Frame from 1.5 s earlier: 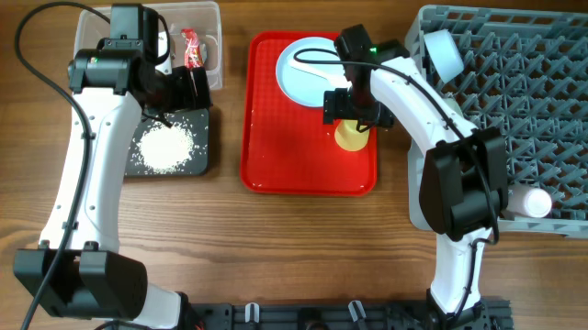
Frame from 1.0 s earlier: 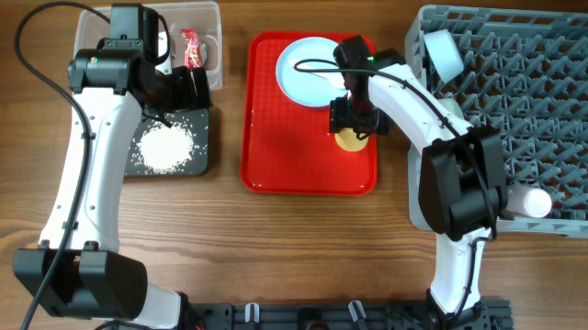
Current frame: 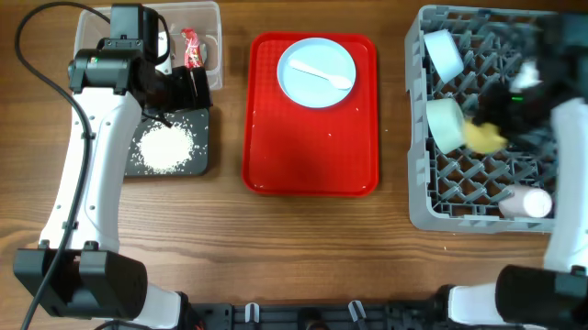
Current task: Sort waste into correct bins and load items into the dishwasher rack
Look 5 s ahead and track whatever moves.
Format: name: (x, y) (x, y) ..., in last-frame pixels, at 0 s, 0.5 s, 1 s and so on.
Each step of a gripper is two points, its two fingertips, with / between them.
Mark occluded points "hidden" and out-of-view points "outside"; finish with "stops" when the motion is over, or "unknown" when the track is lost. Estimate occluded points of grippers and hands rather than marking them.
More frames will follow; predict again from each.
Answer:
yellow cup: (484, 134) (513, 154) (542, 175) (571, 195) stops
light blue plate: (316, 72) (316, 72) (316, 72) (316, 72) (316, 72) (317, 75) (322, 82) (335, 84) stops
white plastic spoon: (322, 75) (322, 75) (322, 75) (322, 75) (322, 74) (339, 67) (374, 53) (385, 50) stops
robot's right gripper: (477, 122)/(510, 139) outside outside (554, 136)/outside (331, 64)/(367, 78) (306, 68)/(340, 72) (322, 93)/(354, 93) (328, 103)/(360, 103) (374, 35)/(403, 46) (368, 51)/(393, 61) (372, 45)/(392, 61)

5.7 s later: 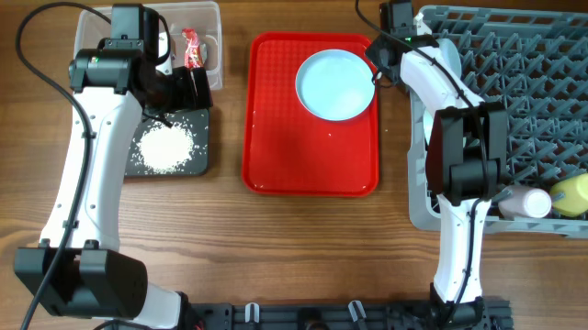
light blue plate: (335, 84) (334, 84) (332, 84) (331, 84) (329, 89) (317, 102) hidden (542, 53) (527, 46) (513, 58) (517, 56)
robot's right gripper: (380, 54)/(392, 66) (368, 46)/(390, 53) (360, 88)/(377, 88) (338, 109)/(352, 109) (351, 111)/(363, 114) (353, 109)/(354, 109) (500, 14)/(501, 14) outside (583, 24)/(584, 24) (572, 35)/(573, 35) (585, 28)/(585, 28)

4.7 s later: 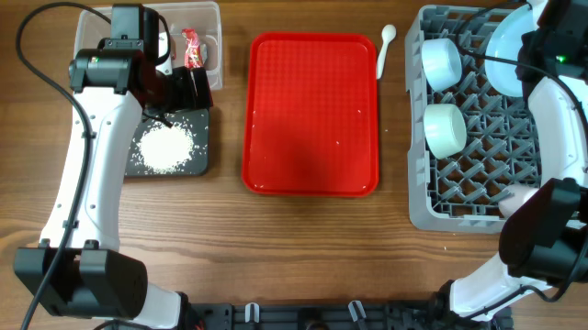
light blue plate: (514, 51) (519, 61) (494, 72) (481, 76) (481, 76) (482, 76) (497, 70) (511, 67) (499, 75) stops
robot's right gripper: (577, 31)/(577, 31) outside (560, 34)/outside (446, 71)/(492, 69) (438, 88)/(489, 79) (451, 89)/(500, 78) (474, 78)/(526, 77) (518, 84)/(568, 101) (538, 52)/outside (425, 50)/(473, 56) (346, 25)/(396, 23)

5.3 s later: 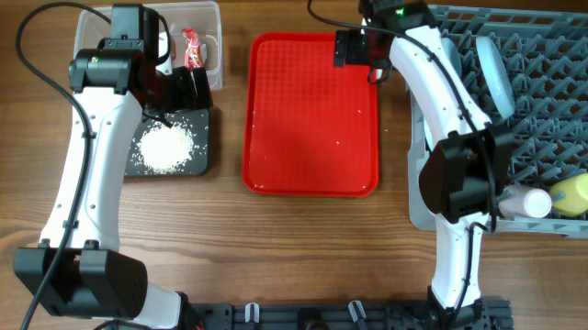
white plastic spoon: (385, 50) (385, 50) (385, 50) (385, 50) (385, 50) (385, 53) (384, 56) (383, 59) (383, 61) (380, 67) (379, 67)
robot's right gripper: (342, 55)/(384, 57) (348, 39)/(381, 49) (370, 38)/(393, 55) (377, 44)/(394, 57) (381, 55)/(395, 64) (378, 62)/(392, 69) (381, 72)/(381, 72) (373, 71)/(383, 74) (374, 75)/(380, 77) (379, 64)/(380, 65) (371, 55)/(385, 58)

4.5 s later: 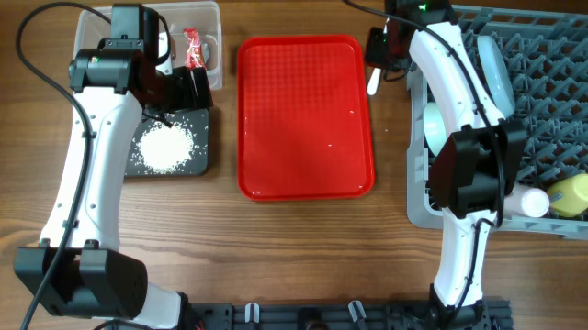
white plastic spoon: (379, 67) (379, 67) (379, 66) (384, 75) (437, 118) (488, 171) (486, 180) stops
robot's left gripper: (160, 106)/(208, 96) (160, 106)/(208, 96) (160, 106)/(208, 96) (160, 106)/(208, 96) (160, 106)/(208, 96) (160, 106)/(208, 96) (160, 106)/(208, 96) (160, 106)/(208, 96) (160, 106)/(208, 96) (160, 106)/(208, 96) (175, 122)/(222, 121)
robot's right gripper: (378, 62)/(381, 62) (371, 54)/(385, 57) (377, 61)/(382, 63) (377, 70)/(378, 70) (453, 95)/(454, 95) (516, 169)/(517, 170) (402, 101)/(446, 114) (335, 123)/(386, 116) (413, 165)/(460, 162) stops

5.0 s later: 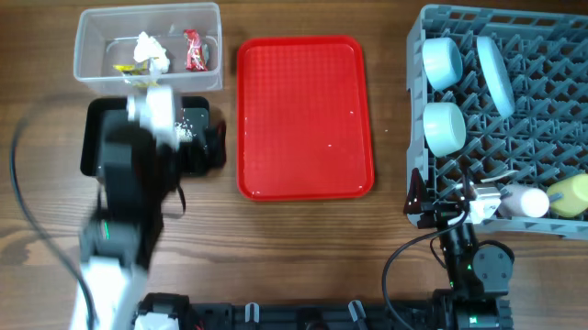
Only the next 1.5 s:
robot's left gripper: (175, 122)/(222, 121) (163, 176)/(209, 178) (158, 174)/(204, 175) (158, 174)/(204, 175)

